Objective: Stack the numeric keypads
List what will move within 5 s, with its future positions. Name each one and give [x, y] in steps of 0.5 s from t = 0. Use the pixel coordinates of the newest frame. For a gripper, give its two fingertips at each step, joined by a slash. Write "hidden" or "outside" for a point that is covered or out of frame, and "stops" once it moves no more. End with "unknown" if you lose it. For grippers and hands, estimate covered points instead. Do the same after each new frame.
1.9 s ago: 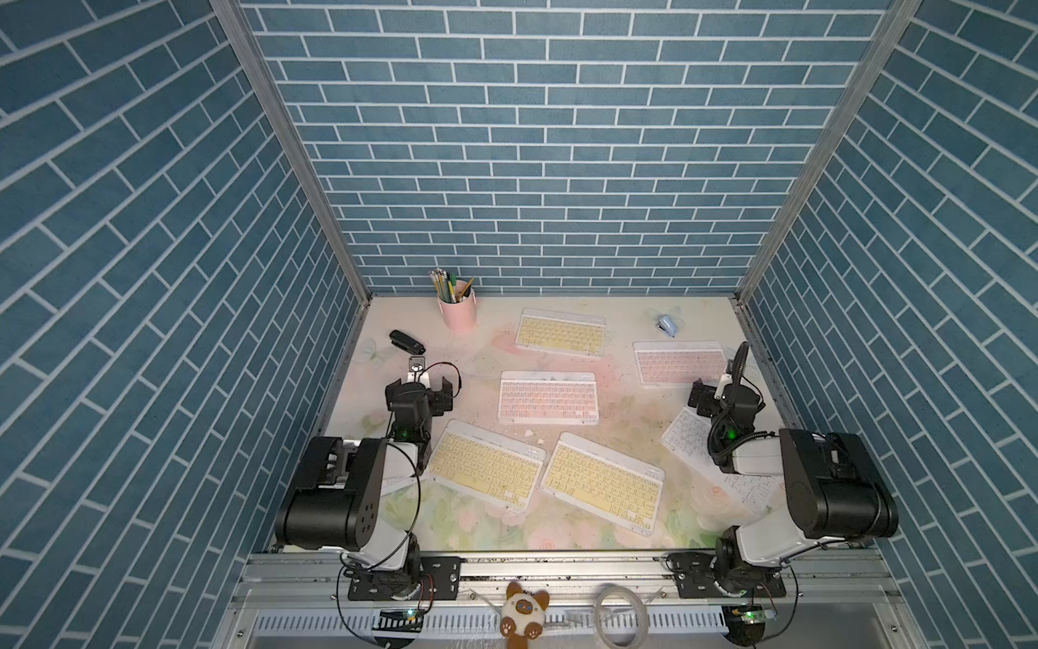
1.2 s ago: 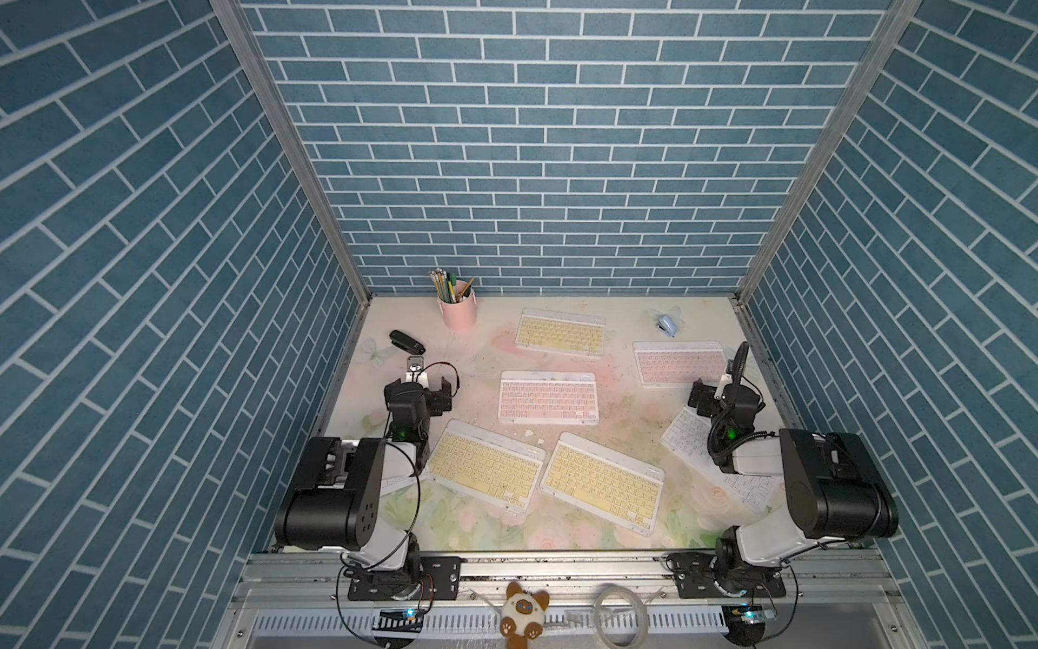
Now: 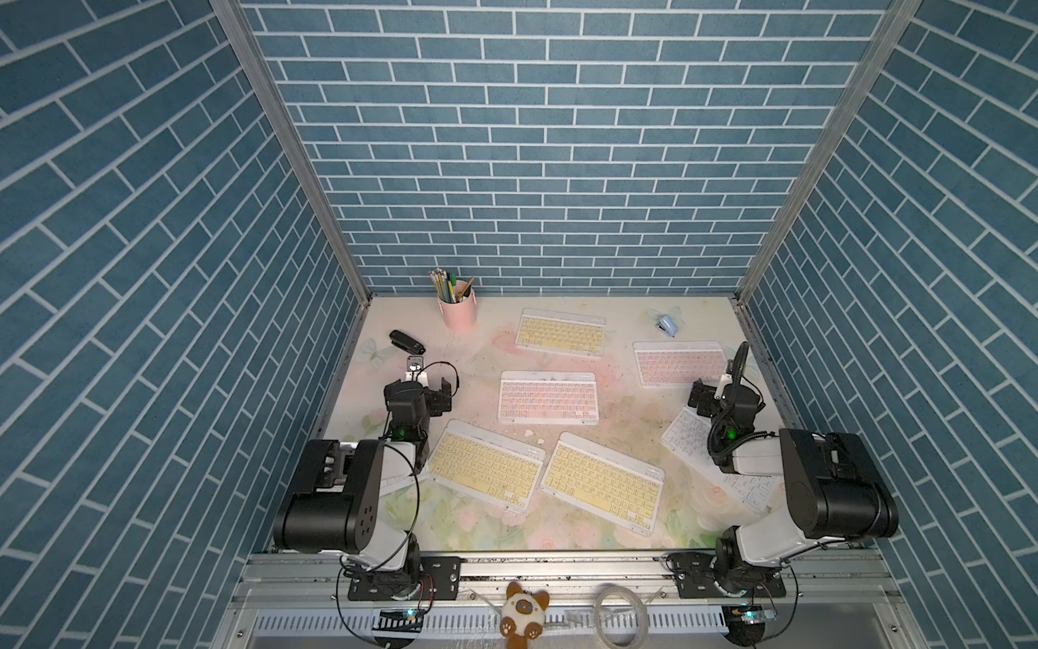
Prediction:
robot's left gripper: [401, 382]/[442, 380] [392, 371]/[435, 368] [405, 348]/[445, 335] [447, 363]/[484, 349] [476, 371]/[513, 361] [496, 380]/[532, 372] [508, 390]/[544, 384] [523, 403]/[560, 400] [528, 410]/[563, 406] [536, 428]/[569, 418] [541, 431]/[573, 420]
robot's right gripper: [701, 382]/[742, 390] [705, 380]/[747, 390] [722, 360]/[763, 378] [715, 377]/[755, 397] [711, 393]/[749, 417] [702, 406]/[740, 430] [692, 423]/[731, 445] [672, 439]/[712, 458] [645, 444]/[683, 465] [635, 448]/[671, 471] [631, 443]/[664, 468]

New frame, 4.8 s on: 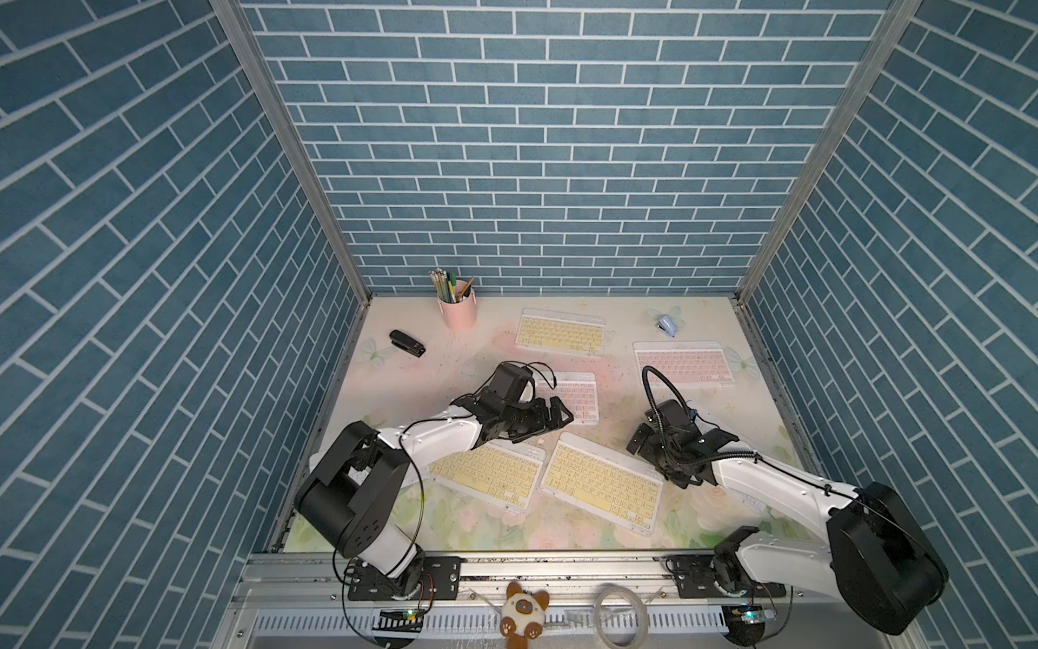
robot's left gripper: [541, 429]/[572, 418] [548, 438]/[581, 430] [548, 440]/[582, 436] [549, 440]/[583, 439] [553, 444]/[587, 445] [553, 444]/[587, 445] [552, 444]/[586, 444] [552, 442]/[586, 442] stops
robot's right gripper: [632, 445]/[667, 469] [634, 448]/[666, 473] [637, 449]/[667, 475] [634, 451]/[664, 477] [641, 456]/[670, 484] [633, 450]/[661, 478] [633, 448]/[659, 475] [633, 445]/[658, 473] [633, 445]/[658, 472] [633, 437]/[656, 464] [633, 423]/[655, 447]

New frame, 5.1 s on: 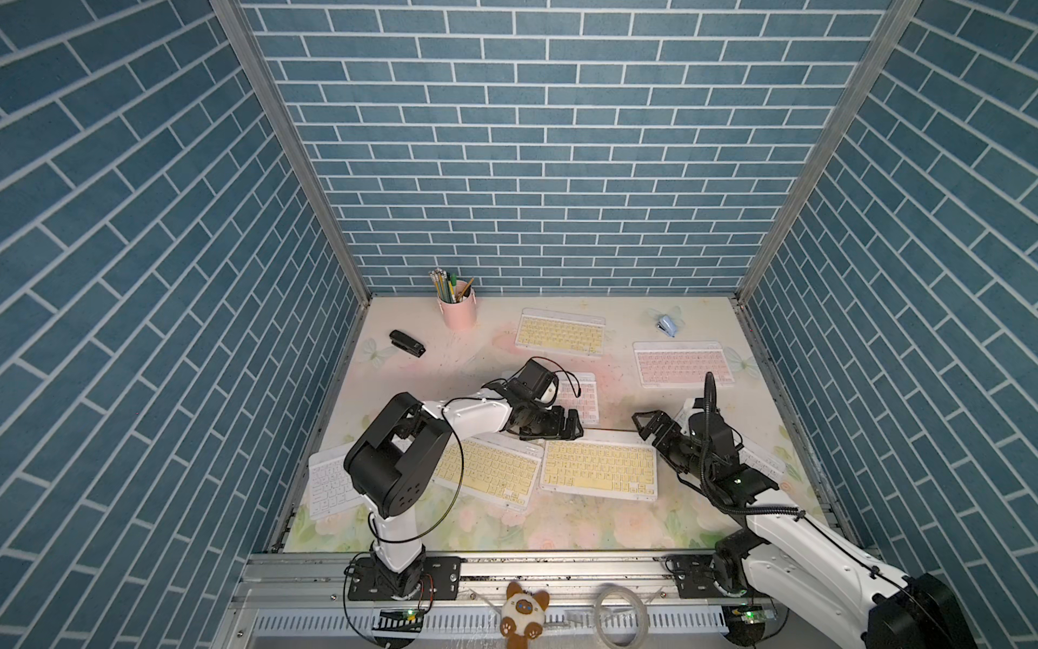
robot's right gripper: [633, 416]/[655, 440] [631, 378]/[647, 396] [618, 373]/[632, 388] [632, 382]/[651, 404] [658, 434]/[683, 463] [649, 429]/[673, 455] [648, 435]/[672, 459] [643, 440]/[666, 463] [643, 434]/[663, 454] [638, 427]/[651, 440] [646, 429]/[652, 434]

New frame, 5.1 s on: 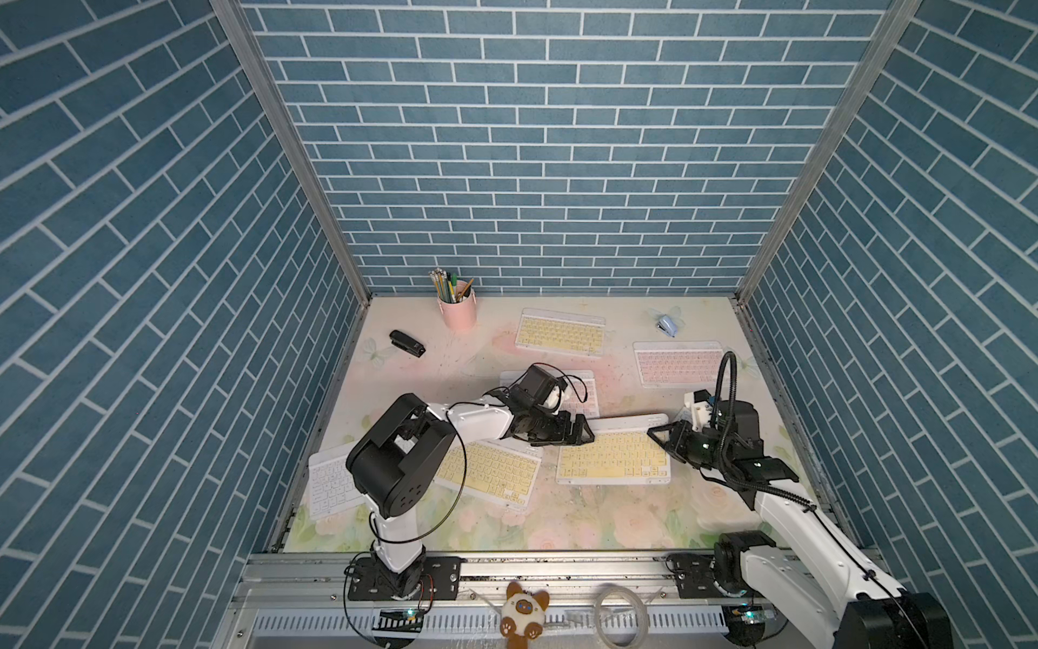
yellow keyboard: [613, 449] [615, 417] [590, 363] [551, 365] [547, 378] [545, 385] [547, 387] [550, 390] stops
robot's left gripper: [561, 441]/[593, 439] [545, 395]/[576, 390] [510, 373]/[540, 361] [496, 382]/[525, 366] [494, 388]/[522, 371] stops
robot's right gripper: [649, 432]/[652, 434] [646, 395]/[647, 395] [623, 342]/[623, 343] [582, 342]/[583, 342] [575, 355]/[575, 356] [576, 365]/[576, 366] [581, 365]/[582, 366] [582, 373]/[582, 374] [582, 375]/[584, 382] [586, 370]/[598, 380] [586, 386]/[614, 396]

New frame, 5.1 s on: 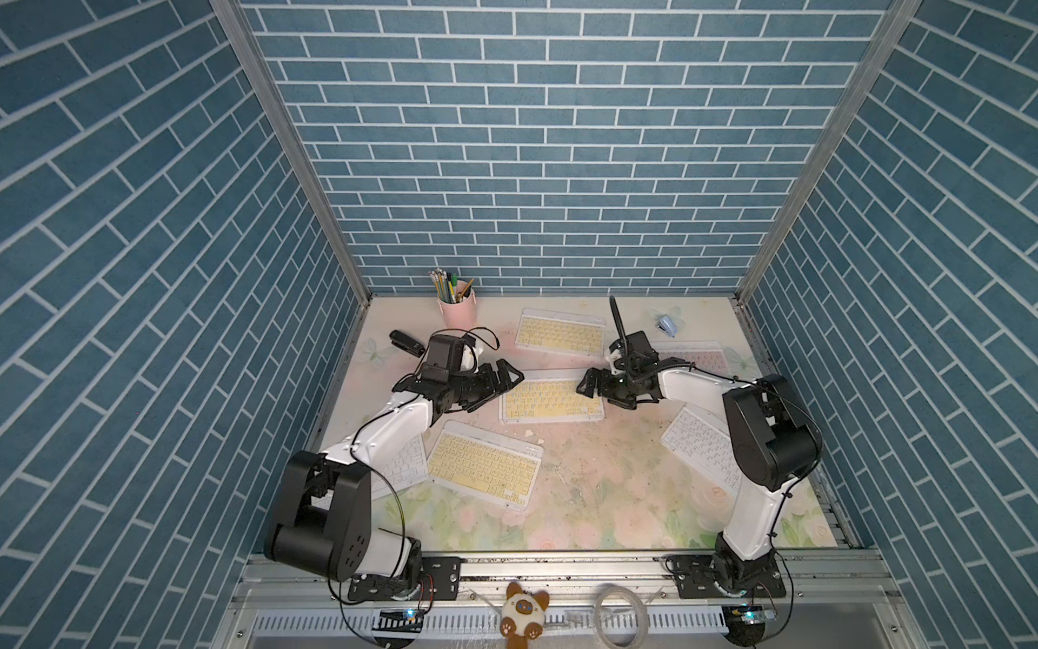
robot's left gripper: [495, 393]/[523, 376] [493, 402]/[521, 386] [492, 405]/[520, 388] [491, 406]/[520, 390] [468, 406]/[504, 393] [426, 431]/[468, 422] [426, 432]/[466, 423] [436, 435]/[473, 424] stops
robot's right gripper: [579, 390]/[608, 400] [573, 390]/[604, 400] [569, 391]/[600, 401] [568, 392]/[600, 401] [582, 396]/[616, 403] [538, 435]/[569, 446] [516, 425]/[540, 443] [521, 427]/[545, 447] stops

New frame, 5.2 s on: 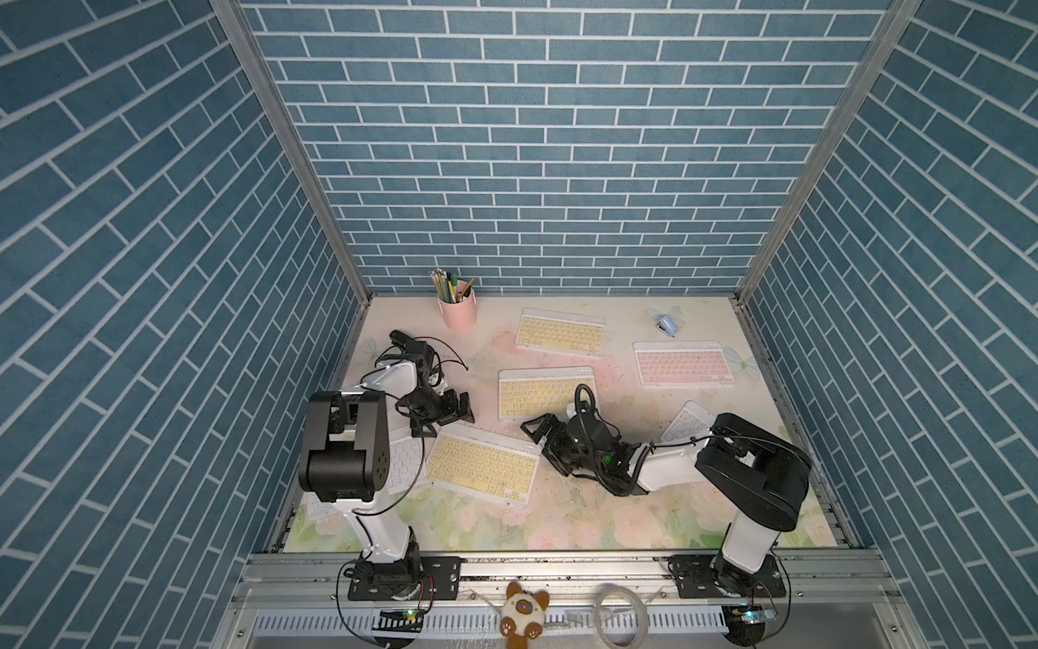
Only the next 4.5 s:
yellow keyboard: [482, 464] [478, 464] [477, 462] [477, 455] [479, 444] [501, 438] [513, 442] stops
robot's left gripper: [439, 435]/[474, 422] [434, 435]/[471, 422] [432, 434]/[468, 422] [430, 434]/[467, 421] [433, 432]/[468, 416] [449, 430]/[481, 412] [462, 432]/[490, 412] stops
robot's right gripper: [522, 426]/[542, 450] [519, 421]/[536, 444] [514, 423]/[532, 441] [511, 418]/[530, 433] [510, 390]/[525, 402] [497, 374]/[508, 385] [505, 393]/[516, 406] [562, 404]/[584, 419] [550, 430]/[571, 438] [549, 432]/[564, 436]

